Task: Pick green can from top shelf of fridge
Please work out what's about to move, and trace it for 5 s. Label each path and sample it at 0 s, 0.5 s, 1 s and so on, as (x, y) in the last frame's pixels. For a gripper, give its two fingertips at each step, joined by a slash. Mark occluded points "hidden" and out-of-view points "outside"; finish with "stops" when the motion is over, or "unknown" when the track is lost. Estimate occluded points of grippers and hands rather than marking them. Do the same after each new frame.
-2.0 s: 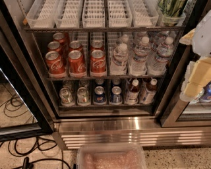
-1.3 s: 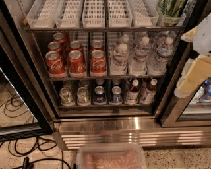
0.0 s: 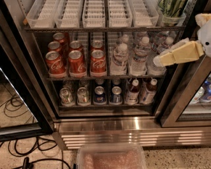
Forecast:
robot gripper: (155, 61)/(197, 18) (153, 52)/(205, 16) (153, 43)/(210, 15) (155, 39)/(210, 14) (153, 37)/(210, 13) (149, 31)/(199, 12) (148, 27)/(191, 9) (145, 31)/(191, 9) (140, 31)/(188, 8) (136, 31)/(186, 7) (134, 29)/(183, 5)

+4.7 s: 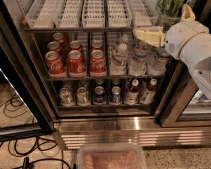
robot gripper: (134, 31)/(185, 6) (134, 28)/(182, 5) (134, 24)/(179, 4) (141, 18)/(182, 0) (145, 14)/(188, 0) (148, 13)/(192, 0) (147, 13)/(193, 0) (146, 11)/(193, 0) (149, 7)/(191, 0) (153, 5)/(191, 0) (155, 3)/(191, 0)

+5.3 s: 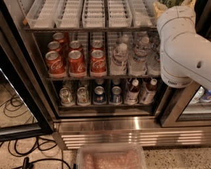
robot gripper: (156, 3)/(191, 0) (158, 2)/(195, 0) (160, 1)/(198, 0) (158, 3)/(194, 0) (158, 4)/(191, 0) (158, 3)/(191, 0) (160, 2)/(189, 0) (161, 2)/(187, 0) (161, 1)/(186, 0) (161, 0)/(186, 0) (160, 0)/(185, 0)

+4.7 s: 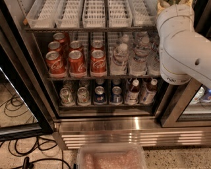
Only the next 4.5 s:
green can: (172, 3) hidden hidden hidden hidden (149, 25) (145, 29) (140, 40) (138, 58) (137, 68)
robot gripper: (162, 0)/(186, 0) (159, 0)/(185, 0) (154, 0)/(182, 0) (147, 3)/(178, 2) (138, 13)/(171, 8) (132, 22)/(168, 14) (128, 28)/(164, 19) (123, 39)/(157, 32) (123, 56)/(155, 50) (122, 66)/(155, 60)

